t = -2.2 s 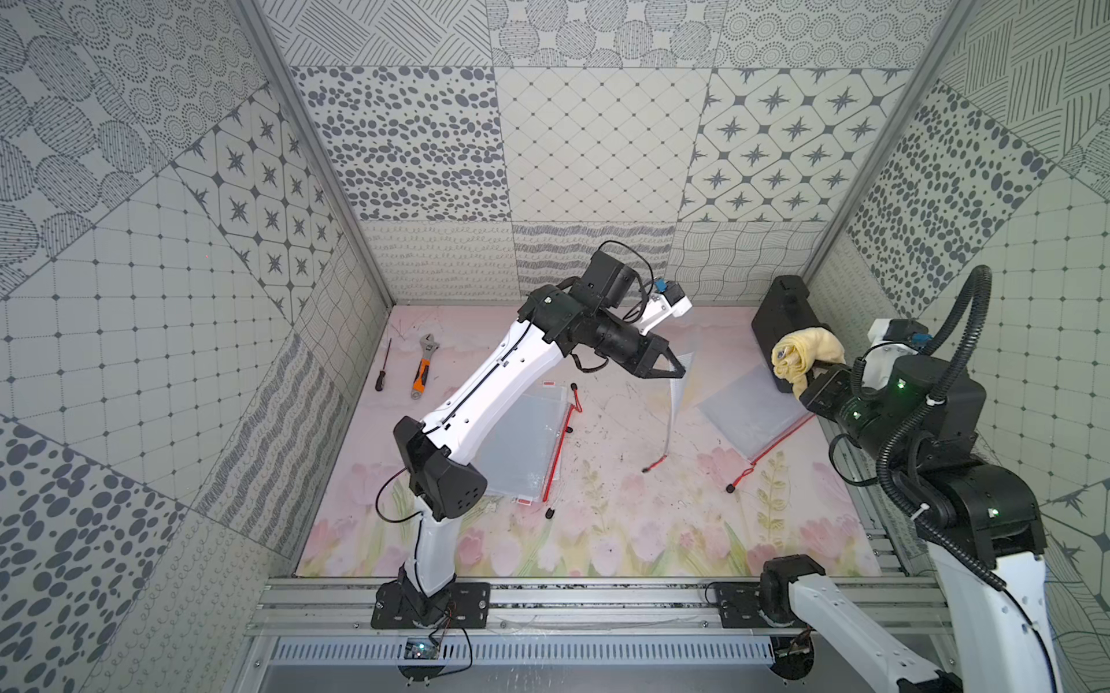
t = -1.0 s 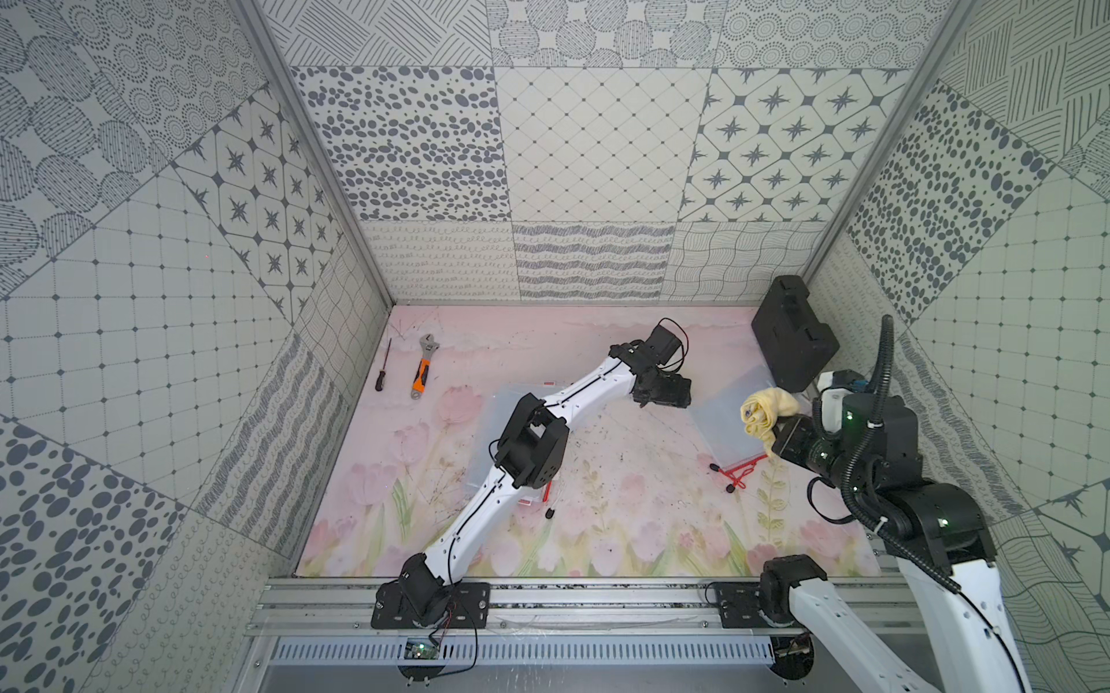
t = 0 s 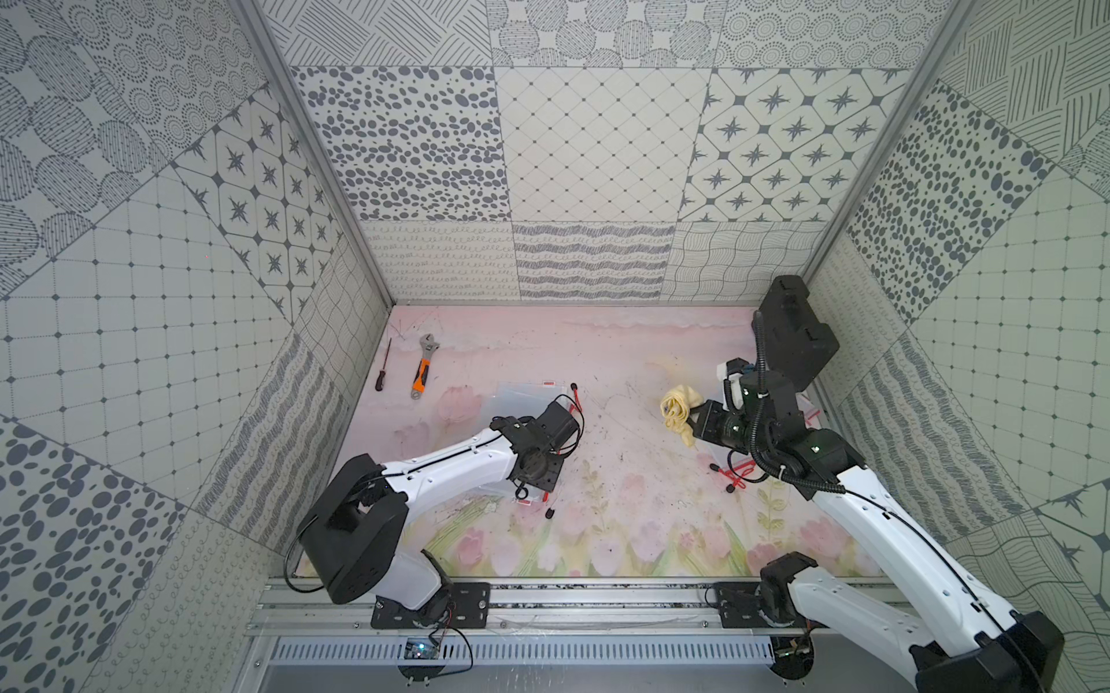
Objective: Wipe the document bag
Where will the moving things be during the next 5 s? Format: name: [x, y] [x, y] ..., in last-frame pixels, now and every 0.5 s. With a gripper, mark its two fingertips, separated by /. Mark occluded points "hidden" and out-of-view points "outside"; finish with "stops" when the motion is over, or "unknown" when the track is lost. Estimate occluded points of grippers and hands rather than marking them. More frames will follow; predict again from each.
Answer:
yellow cloth: [682, 412] [680, 416] [678, 418] [677, 424] [675, 427] [673, 431] [669, 435] [666, 437] [666, 438] [671, 433] [646, 440]
translucent document bag with red zipper: [520, 444] [520, 443] [522, 436] [522, 430] [521, 433] [520, 435] [520, 435] [520, 435] [549, 407] [607, 390] [596, 431]
robot's left gripper: [527, 467]/[550, 475] [544, 474]/[558, 480] [557, 460]/[558, 461] [556, 454]/[556, 454] [542, 470]/[542, 470] [543, 468]/[550, 471] [544, 469]/[553, 473] [549, 472]/[549, 472] [569, 440]/[569, 440] [635, 402]/[635, 402] [574, 458]/[574, 458]
robot's right gripper: [684, 414]/[687, 415] [683, 419]/[686, 421] [681, 420]/[684, 422] [680, 427]/[683, 428] [678, 431]/[681, 432] [676, 436]/[679, 437] [673, 438]/[676, 439] [670, 440]/[672, 441] [669, 442]/[672, 443] [681, 438]/[683, 438] [647, 442]/[650, 442]

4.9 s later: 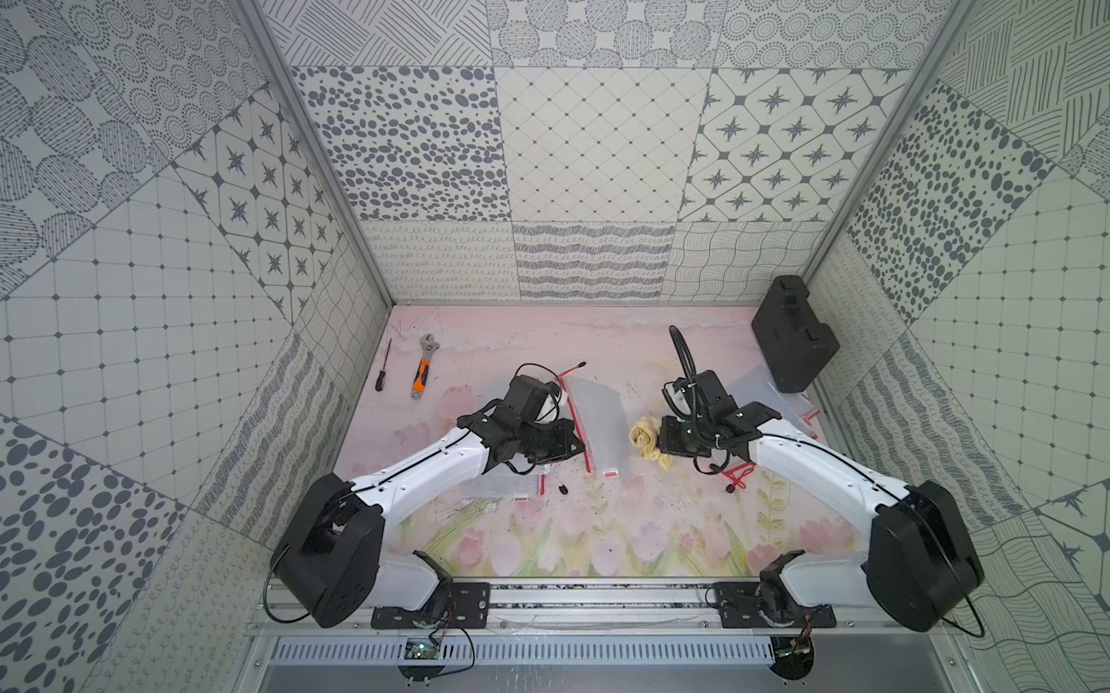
yellow cloth: [650, 440] [626, 440] [620, 451] [617, 456] [617, 456] [617, 456] [617, 456] [616, 463] [610, 423] [604, 424] [598, 421]
translucent document bag with red zipper: [595, 426] [600, 452] [603, 453] [604, 454] [604, 454] [604, 454] [607, 454] [624, 452] [629, 452] [633, 459] [633, 466]
robot's left gripper: [584, 446]/[584, 446] [551, 475]/[558, 473] [545, 488]/[563, 483] [566, 466]/[581, 461] [566, 470]/[581, 465] [562, 480]/[578, 476] [569, 475]/[574, 474] [588, 472]/[588, 472] [599, 471]/[599, 471] [601, 479]/[601, 479] [597, 484]/[597, 484]
robot's right gripper: [656, 443]/[659, 443] [631, 442]/[633, 443] [622, 457]/[625, 457] [622, 458]/[624, 458] [621, 458]/[624, 459] [621, 458]/[624, 459] [622, 458]/[625, 459] [620, 466]/[622, 466] [605, 445]/[608, 446] [597, 415]/[600, 416] [598, 426]/[601, 427]

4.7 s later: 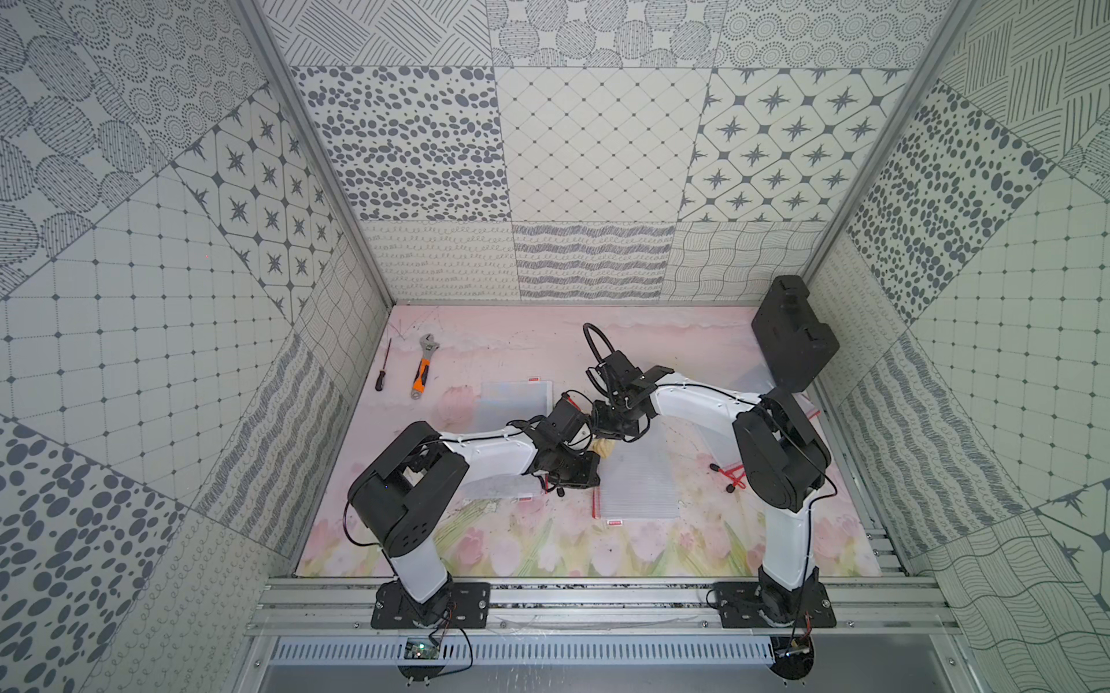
yellow cloth: [602, 435] [598, 421] [603, 435] [603, 415] [618, 430] [621, 439] [609, 449] [634, 451] [613, 458] [593, 465] [582, 472]
translucent document bag with red zipper: [635, 464] [633, 467] [634, 470] [628, 467] [619, 473] stops
robot's left gripper: [598, 483]/[599, 483] [598, 483]/[598, 483] [593, 486]/[593, 486] [587, 481]/[588, 481] [576, 477]/[577, 477] [569, 474]/[569, 474] stops
robot's right gripper: [595, 434]/[598, 435] [602, 413]/[605, 414] [600, 439]/[603, 440] [609, 411]/[612, 412] [615, 439]/[618, 439] [643, 441]/[646, 442] [596, 447]/[599, 448] [648, 453]/[651, 455] [593, 458]/[596, 459] [635, 452]/[638, 453] [616, 462]/[618, 463]

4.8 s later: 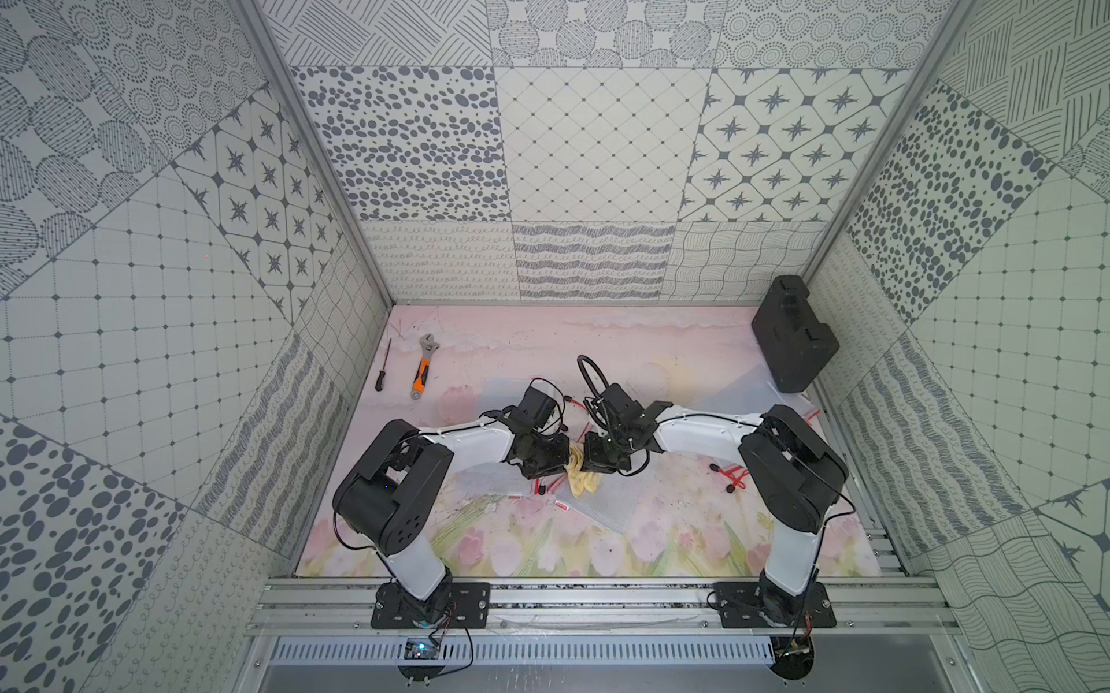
yellow cloth: [581, 470] [584, 475] [588, 480] [590, 476] [600, 468] [590, 485] [650, 478] [583, 485] [588, 482] [598, 485] [653, 481]
translucent document bag with red zipper: [614, 471] [612, 462] [610, 452] [612, 448] [616, 445] [616, 445] [616, 445] [609, 445] stops
robot's right gripper: [583, 468]/[586, 469] [665, 460]/[668, 462] [593, 477]/[596, 478] [638, 456]/[641, 457] [606, 469]/[609, 470] [598, 483]/[601, 483] [654, 480]/[657, 482] [583, 484]/[586, 484] [664, 486]/[667, 487] [589, 489]/[592, 490] [662, 484]/[666, 484]

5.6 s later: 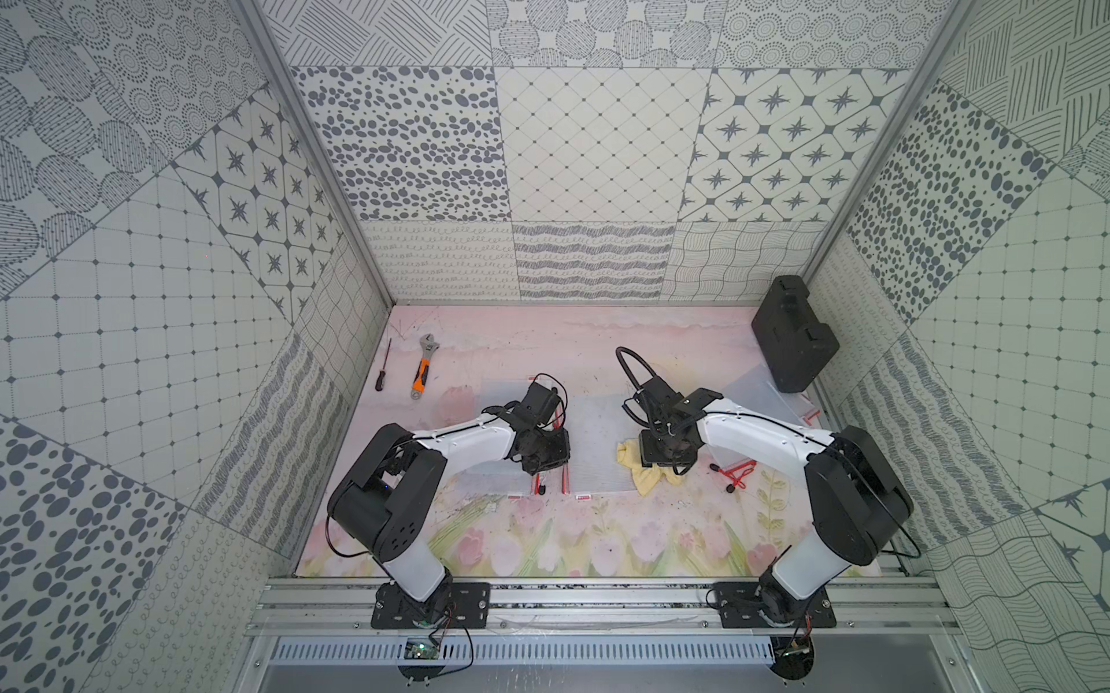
yellow cloth: [649, 463] [651, 464] [654, 466] [646, 462] [606, 452] [609, 443] [600, 436] [621, 430] [659, 421] [680, 454] [704, 454]
translucent document bag with red zipper: [604, 444] [604, 444] [604, 444] [604, 444] [604, 444] [603, 444] [601, 445] [584, 431] [549, 396] [526, 386] [580, 419]
robot's left gripper: [566, 461]/[566, 461] [566, 463]/[566, 463] [566, 463]/[566, 463] [566, 464]/[566, 464] [566, 463]/[566, 463] [565, 464]/[565, 464] [564, 466]/[564, 465] [564, 465]/[565, 465] [541, 418]/[541, 418] [498, 406]/[498, 406] [585, 428]/[604, 442]
robot's right gripper: [644, 460]/[669, 460] [625, 456]/[666, 465] [635, 460]/[666, 468] [634, 458]/[644, 459] [609, 449]/[613, 449] [604, 445]/[608, 445] [632, 412]/[636, 413] [592, 434]/[596, 434] [658, 418]/[662, 418] [675, 453]/[679, 453] [701, 453]/[705, 454]

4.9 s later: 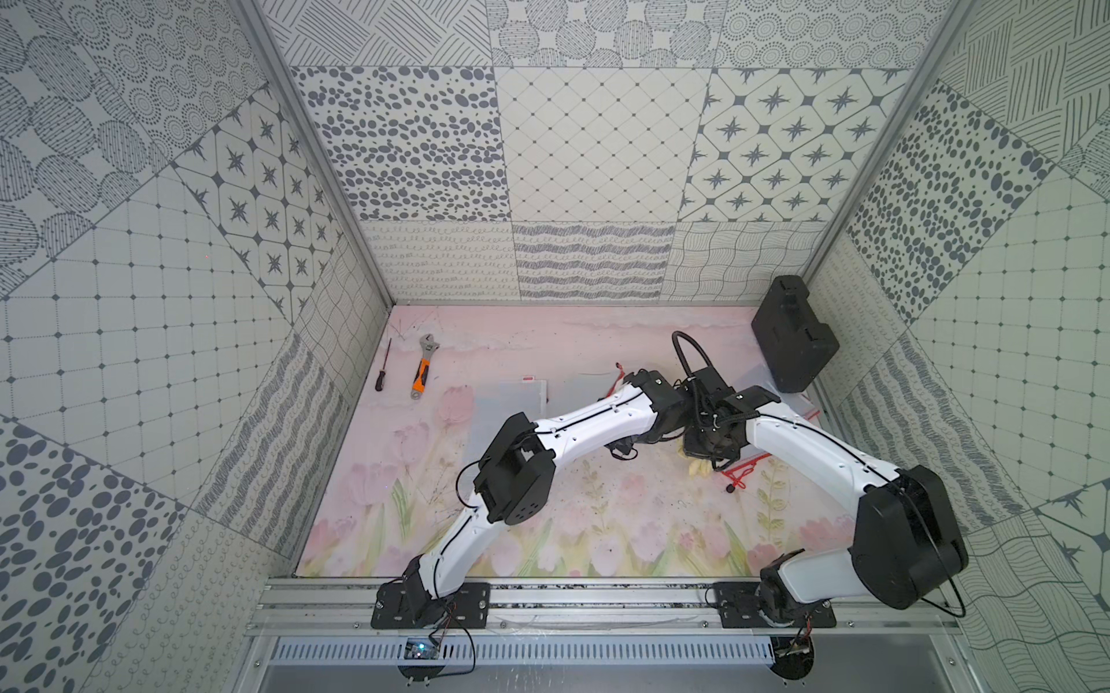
yellow cloth: [701, 452] [684, 450] [652, 443] [635, 438] [633, 440] [631, 443] [633, 446] [633, 448] [632, 448] [623, 446] [603, 449]
translucent document bag with red zipper: [590, 409] [573, 426] [571, 426] [571, 426] [571, 426] [571, 426] [571, 426] [573, 427] [578, 435] [594, 460] [609, 457]
robot's left gripper: [585, 425]/[590, 428] [537, 427]/[580, 430] [492, 441]/[508, 423] [512, 429]/[519, 416] [519, 431]/[529, 419] [524, 400]/[539, 392] [537, 406]/[552, 406] [540, 423]/[548, 424] [547, 412]/[547, 412] [565, 471]/[565, 471] [578, 480]/[578, 480]
robot's right gripper: [695, 451]/[699, 452] [684, 446]/[688, 447] [630, 436]/[634, 436] [631, 437]/[635, 437] [629, 439]/[633, 439] [627, 444]/[630, 444] [630, 449]/[634, 449] [630, 450]/[634, 450] [631, 451]/[635, 450] [614, 448]/[617, 448] [588, 464]/[592, 464]

